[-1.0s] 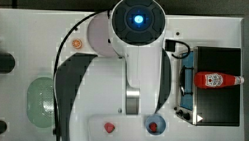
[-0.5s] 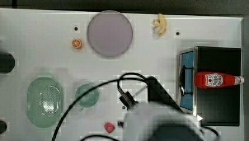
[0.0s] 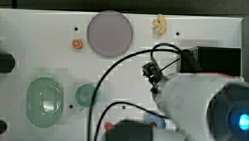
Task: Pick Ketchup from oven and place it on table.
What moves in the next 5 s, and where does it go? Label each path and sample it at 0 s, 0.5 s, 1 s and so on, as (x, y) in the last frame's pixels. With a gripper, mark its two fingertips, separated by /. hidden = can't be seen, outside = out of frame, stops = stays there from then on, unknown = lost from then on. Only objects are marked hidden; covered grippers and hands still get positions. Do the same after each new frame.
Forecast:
red ketchup bottle: (217, 80) (217, 80) (217, 80) (217, 80) (218, 78) (215, 65) (186, 44) hidden (131, 68) hidden hidden
gripper: (165, 101)/(149, 75) (204, 95)/(198, 71) (228, 96)/(227, 74) (218, 92)/(218, 72) (216, 84)/(216, 71) (223, 80)/(221, 62) (164, 52)/(154, 34) (128, 72)/(118, 60) (138, 84)/(130, 74) (137, 85)/(127, 72) (135, 81)/(122, 65)

